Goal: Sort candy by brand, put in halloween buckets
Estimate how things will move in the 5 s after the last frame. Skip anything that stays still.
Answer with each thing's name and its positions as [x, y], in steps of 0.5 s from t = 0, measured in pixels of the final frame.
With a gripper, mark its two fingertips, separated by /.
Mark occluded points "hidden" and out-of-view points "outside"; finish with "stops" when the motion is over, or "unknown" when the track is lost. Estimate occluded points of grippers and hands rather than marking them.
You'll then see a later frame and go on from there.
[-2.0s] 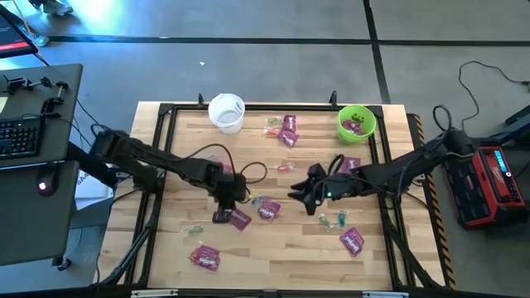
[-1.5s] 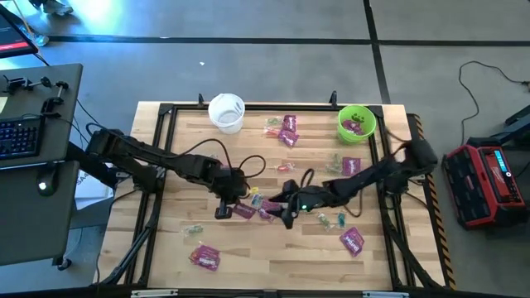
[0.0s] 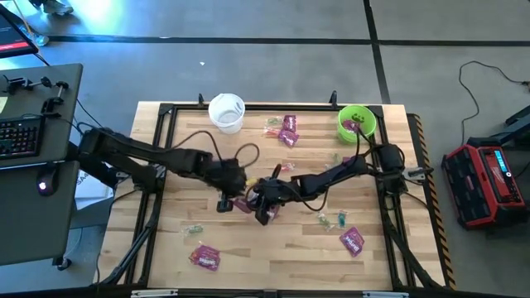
purple fruit snack packet: [243, 204] [286, 174] [328, 144] [353, 126] [350, 128] hidden hidden hidden hidden [354, 127] [354, 127]
robot's left gripper: [244, 189]/[244, 193] [257, 166]/[258, 173] [264, 149]/[265, 155] [264, 143]/[266, 148] [263, 135]/[265, 139] [262, 130]/[263, 135] stops
robot's right gripper: [248, 204]/[248, 204] [262, 168]/[262, 168] [313, 122]/[313, 122] [362, 112]/[362, 112] [357, 126]/[357, 126] [351, 123]/[359, 121] [328, 116]/[332, 114] [297, 134]/[302, 128] [284, 136]/[292, 127] [283, 122]/[294, 118] [283, 122]/[293, 121]

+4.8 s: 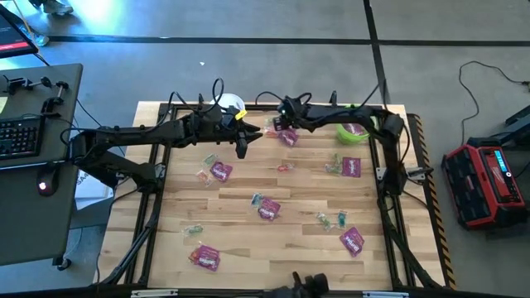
purple fruit snack packet: [282, 124] [282, 124] [280, 126] [280, 130] [284, 131] [308, 119] [337, 115] [346, 120] [353, 125] [354, 127] hidden
robot's left gripper: [260, 129]/[262, 134] [260, 129]/[262, 134] [260, 129]/[262, 134] [260, 129]/[262, 134] [260, 129]/[262, 134] [260, 129]/[262, 134] [260, 129]/[262, 134] [260, 129]/[262, 134] [258, 133]/[260, 138] [235, 158]/[237, 163] [228, 163]/[231, 172]
robot's right gripper: [284, 121]/[295, 118] [286, 125]/[294, 124] [288, 125]/[289, 125] [285, 126]/[285, 126] [286, 134]/[286, 134] [315, 114]/[315, 114] [351, 111]/[351, 111] [350, 125]/[350, 125] [344, 118]/[350, 116] [316, 121]/[317, 120] [300, 135]/[302, 133]

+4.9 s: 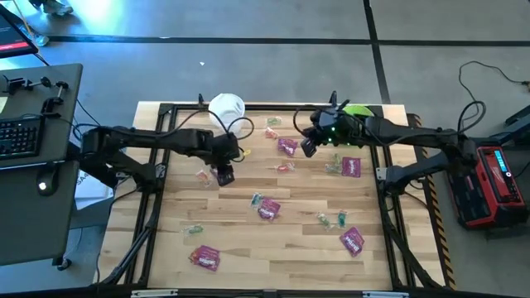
purple fruit snack packet: [221, 171] [220, 171] [219, 171] [219, 173] [242, 151] [264, 130] [273, 120] [273, 119] [273, 118] hidden hidden
robot's left gripper: [229, 163]/[232, 171] [226, 163]/[230, 171] [225, 166]/[228, 174] [227, 172]/[227, 172] [249, 168]/[249, 168] [271, 123]/[271, 123] [271, 106]/[271, 106] [272, 109]/[272, 109] [273, 111]/[273, 112] [274, 113]/[275, 117] [274, 118]/[277, 123]
robot's right gripper: [302, 133]/[303, 132] [299, 138]/[302, 134] [299, 138]/[302, 135] [298, 139]/[302, 136] [294, 147]/[297, 143] [288, 140]/[294, 133] [273, 126]/[285, 114] [271, 121]/[281, 111] [273, 118]/[275, 117] [284, 116]/[284, 116] [325, 107]/[325, 107]

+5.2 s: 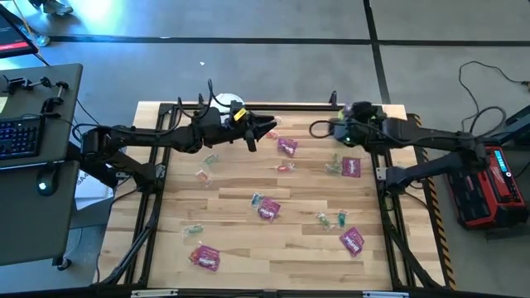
robot's right gripper: [347, 112]/[347, 112] [357, 123]/[357, 123] [353, 120]/[354, 120] [352, 121]/[360, 124] [356, 115]/[360, 115] [343, 121]/[343, 121] [338, 160]/[338, 160] [342, 211]/[344, 208] [344, 240]/[350, 234] [346, 241]/[352, 234] [344, 240]/[347, 236]

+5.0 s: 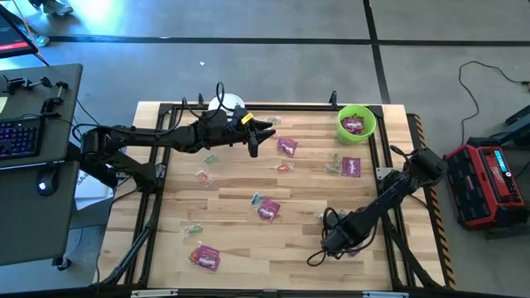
purple fruit snack packet: [350, 242] [349, 243] [349, 243] [349, 243] hidden hidden [336, 232] hidden hidden hidden [337, 229]
robot's left gripper: [273, 125]/[276, 131] [272, 126]/[275, 131] [273, 126]/[275, 132] [273, 126]/[275, 132] [273, 126]/[275, 132] [273, 126]/[275, 132] [273, 126]/[275, 132] [273, 128]/[275, 134] [274, 133]/[276, 140] stops
robot's right gripper: [344, 240]/[347, 236] [341, 238]/[341, 237] [339, 241]/[343, 235] [341, 243]/[346, 234] [341, 237]/[341, 237] [336, 222]/[336, 222] [336, 207]/[336, 207] [327, 235]/[332, 228] [331, 243]/[336, 234] [334, 238]/[339, 230] [331, 230]/[336, 222]

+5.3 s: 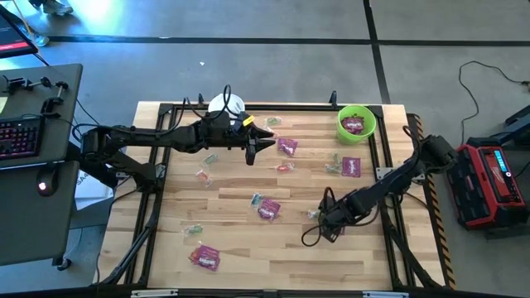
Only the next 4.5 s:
purple fruit snack packet: [335, 227] [333, 227] [330, 228] hidden hidden [354, 124] stops
robot's right gripper: [330, 227]/[335, 220] [332, 227]/[333, 226] [325, 225]/[326, 224] [321, 177]/[321, 176] [341, 121]/[342, 121] [358, 115]/[359, 115] [358, 116]/[359, 116] [355, 112]/[356, 113] [355, 114]/[355, 114] [353, 123]/[353, 124]

